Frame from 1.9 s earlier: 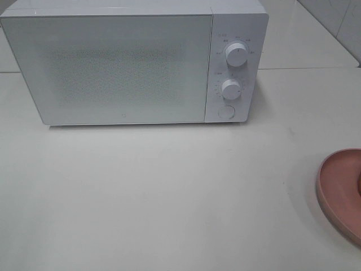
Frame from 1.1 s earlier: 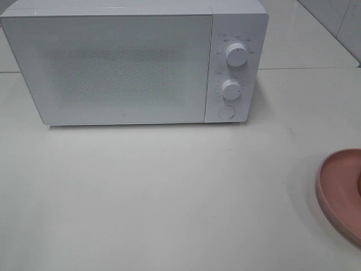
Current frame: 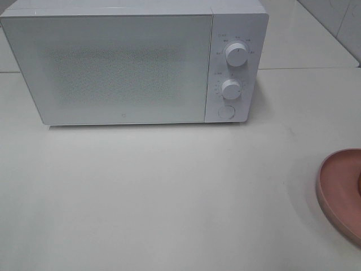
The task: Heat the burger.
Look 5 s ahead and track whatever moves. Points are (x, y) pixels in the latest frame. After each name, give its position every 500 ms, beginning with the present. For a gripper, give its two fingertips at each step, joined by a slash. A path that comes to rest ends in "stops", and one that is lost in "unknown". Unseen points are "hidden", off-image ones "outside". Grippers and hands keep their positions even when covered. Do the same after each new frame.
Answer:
right gripper: outside outside (346, 149)/(349, 147) (327, 148)/(330, 146) (289, 147)/(292, 145) (259, 137)/(262, 135) (237, 120)/(240, 118) (228, 120)/(231, 118) (227, 128)/(230, 126) (240, 131)/(242, 129) (248, 128)/(250, 126)

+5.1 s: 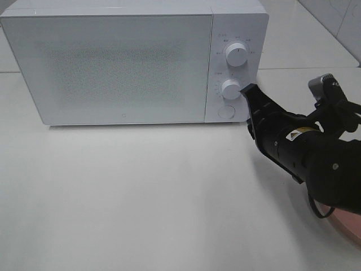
white microwave door: (115, 70) (115, 70) (115, 70) (115, 70) (115, 70) (115, 70) (115, 70) (115, 72) (98, 95) (64, 120) (44, 131)
right gripper: (250, 128)/(252, 125) (246, 134)/(246, 131) (237, 123)/(238, 120) (231, 115)/(232, 112) (228, 112)/(229, 109) stops

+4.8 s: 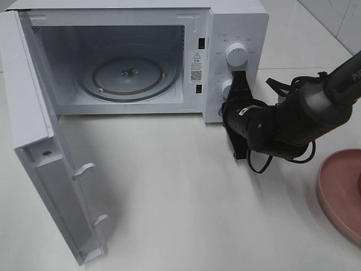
right gripper: (226, 112)/(227, 109) (229, 114)/(230, 111) (237, 115)/(238, 113) (237, 131)/(239, 128) (242, 159)/(244, 157) (264, 183)/(268, 180) (273, 189)/(288, 182) (290, 185)/(315, 175) (301, 196)/(335, 183) (298, 209)/(340, 194) (298, 216)/(343, 201)

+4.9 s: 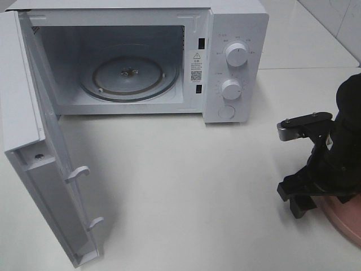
pink plate: (360, 199) (360, 199) (360, 199) (360, 195) (360, 189) (360, 184) (360, 179) (360, 175) (331, 171) (301, 166) (275, 155)
burger: hidden hidden hidden hidden hidden hidden hidden hidden hidden (290, 136) (269, 125)
right gripper: (297, 215)/(342, 200) (299, 217)/(343, 201) (312, 214)/(334, 203) (322, 209)/(330, 203) (331, 206)/(338, 200) (332, 202)/(338, 195) (330, 198)/(337, 191) (328, 193)/(335, 186) (309, 194)/(315, 184) (290, 195)/(295, 182) (289, 163)/(292, 145)

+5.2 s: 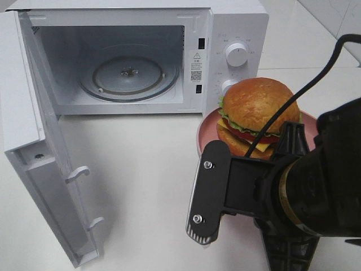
pink plate: (265, 150) (235, 149) (227, 143) (215, 137) (193, 137) (171, 142) (171, 140) (162, 136) (147, 130) (138, 119) (136, 107)
burger: (258, 119) (217, 121) (208, 116) (193, 112) (169, 113) (146, 119) (147, 117) (140, 114) (129, 110) (123, 100) (123, 86)
right gripper: (290, 146)/(293, 125) (261, 140)/(261, 123) (254, 128)/(253, 113) (241, 120)/(241, 106) (224, 117)/(223, 104) (210, 118)/(209, 105) (212, 114)/(211, 102) (202, 108)/(200, 97) (182, 102)/(181, 91) (169, 91)/(168, 81) (163, 77)/(163, 68)

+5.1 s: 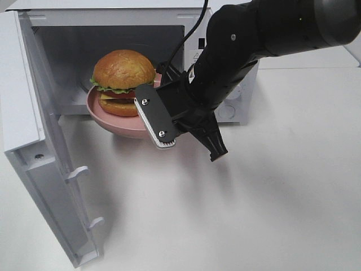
pink plate: (136, 105) (127, 94) (121, 84) (120, 78) (121, 74) (122, 71) (123, 72) stops
burger: (124, 83) (116, 73) (111, 65) (110, 60) (110, 56) (110, 54) (109, 55) stops
right gripper: (162, 75)/(162, 66) (154, 66)/(153, 58) (146, 59)/(146, 51) (142, 54)/(141, 47) (140, 51)/(139, 43) (139, 48)/(138, 41) (138, 48)/(138, 41) (139, 68)/(139, 34) (147, 85)/(146, 30) (156, 93)/(158, 24) (165, 102)/(171, 19)

